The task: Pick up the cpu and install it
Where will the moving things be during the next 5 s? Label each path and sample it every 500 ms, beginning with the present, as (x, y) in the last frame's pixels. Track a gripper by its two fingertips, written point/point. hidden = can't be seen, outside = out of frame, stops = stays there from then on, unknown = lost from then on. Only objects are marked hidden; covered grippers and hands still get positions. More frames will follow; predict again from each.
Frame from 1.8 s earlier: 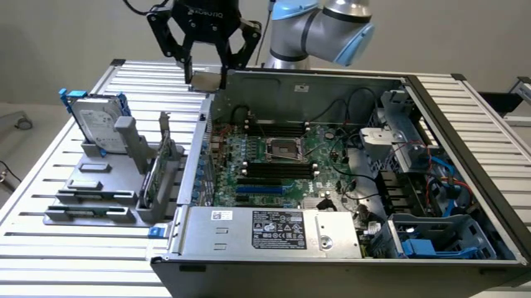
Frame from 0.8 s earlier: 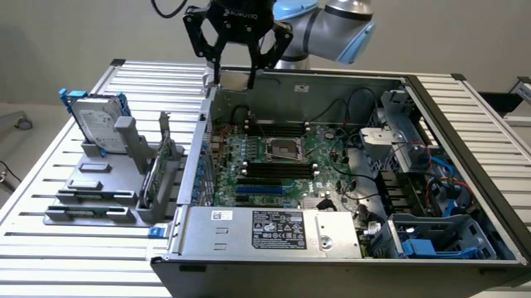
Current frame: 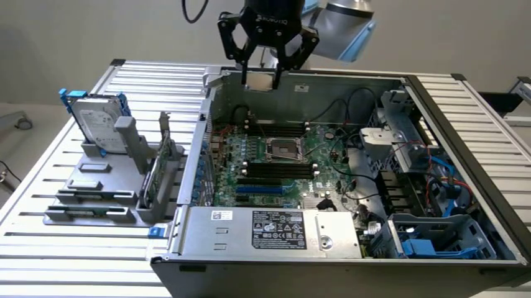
square silver CPU: (259, 82) (265, 83) (272, 84) (278, 86) (285, 87) (287, 89) (289, 93) (290, 96) (291, 99) stops
gripper: (273, 85)/(246, 81) (284, 84)/(258, 80) (290, 84)/(266, 81) (295, 87)/(270, 83) (297, 89)/(273, 86) (299, 92)/(275, 89) (299, 95)/(275, 93) (301, 98)/(277, 96) (302, 101)/(279, 99) stops

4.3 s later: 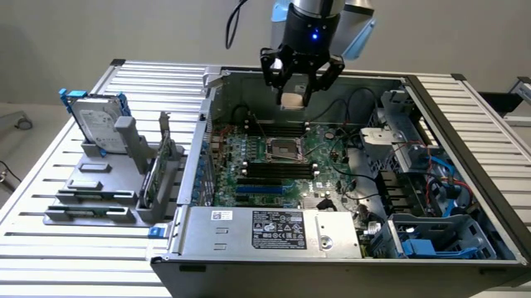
square silver CPU: (292, 101) (292, 101) (292, 102) (292, 102) (292, 103) (292, 104) (292, 105) (292, 107) (292, 109) stops
gripper: (303, 103)/(280, 101) (303, 105)/(280, 103) (303, 105)/(280, 103) (303, 105)/(280, 103) (303, 105)/(280, 103) (303, 106)/(280, 103) (304, 108)/(281, 104) (304, 110)/(282, 105) (304, 112)/(282, 106) (304, 115)/(283, 108) (304, 117)/(284, 109)

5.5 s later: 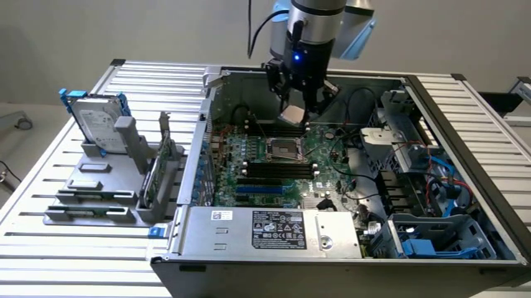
square silver CPU: (293, 115) (293, 117) (293, 119) (293, 121) (293, 123) (293, 125) (294, 127) stops
gripper: (304, 120)/(285, 110) (304, 122)/(286, 112) (304, 125)/(287, 113) (304, 127)/(288, 115) (304, 129)/(290, 116) (303, 132)/(291, 118) (303, 134)/(292, 120) (302, 136)/(293, 121) (302, 138)/(295, 123) stops

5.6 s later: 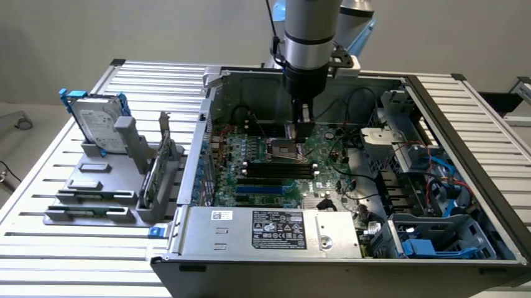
square silver CPU: (296, 131) (293, 132) (289, 134) (286, 135) (284, 137) (283, 138) (283, 140) stops
gripper: (300, 140)/(298, 125) (299, 141)/(297, 126) (295, 141)/(294, 126) (289, 142)/(289, 127) (284, 144)/(284, 129) (283, 146)/(283, 131) (283, 148)/(283, 133) stops

